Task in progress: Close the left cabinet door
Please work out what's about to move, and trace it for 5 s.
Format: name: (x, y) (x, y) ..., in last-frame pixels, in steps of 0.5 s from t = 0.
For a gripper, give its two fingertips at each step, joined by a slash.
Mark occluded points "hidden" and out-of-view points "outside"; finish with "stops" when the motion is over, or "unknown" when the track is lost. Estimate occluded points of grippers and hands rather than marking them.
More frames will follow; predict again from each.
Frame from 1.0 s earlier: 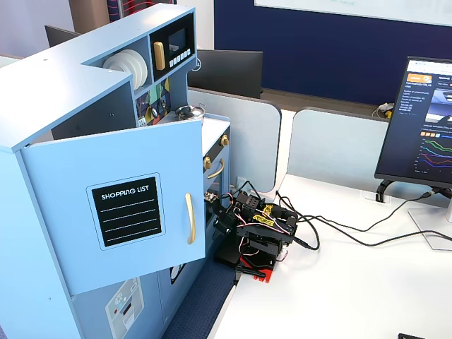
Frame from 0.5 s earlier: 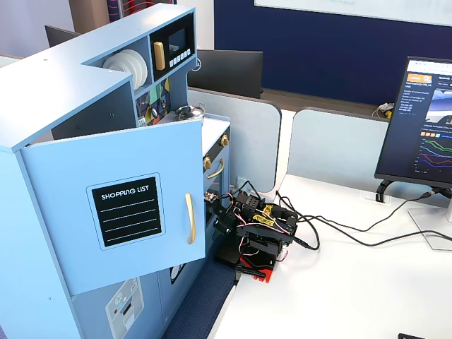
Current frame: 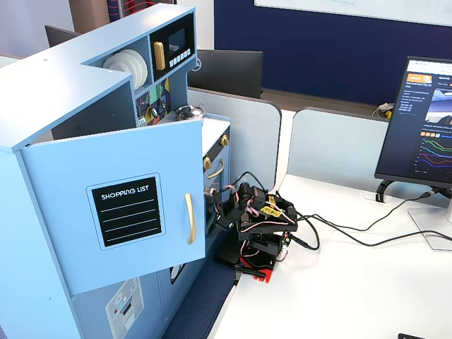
light blue cabinet door with shopping list: (121, 204) (121, 204) (121, 204) (121, 204) (120, 201) (117, 197) (105, 191) (93, 185) stops
black robot gripper: (206, 232)/(208, 237) (197, 220)/(206, 227) (206, 217)/(218, 217) (212, 221)/(222, 225) (202, 223)/(210, 232) (184, 220)/(193, 228) (163, 206)/(168, 214) (141, 191)/(144, 200) (155, 188)/(156, 195) (175, 193)/(175, 200) (189, 209)/(190, 215)

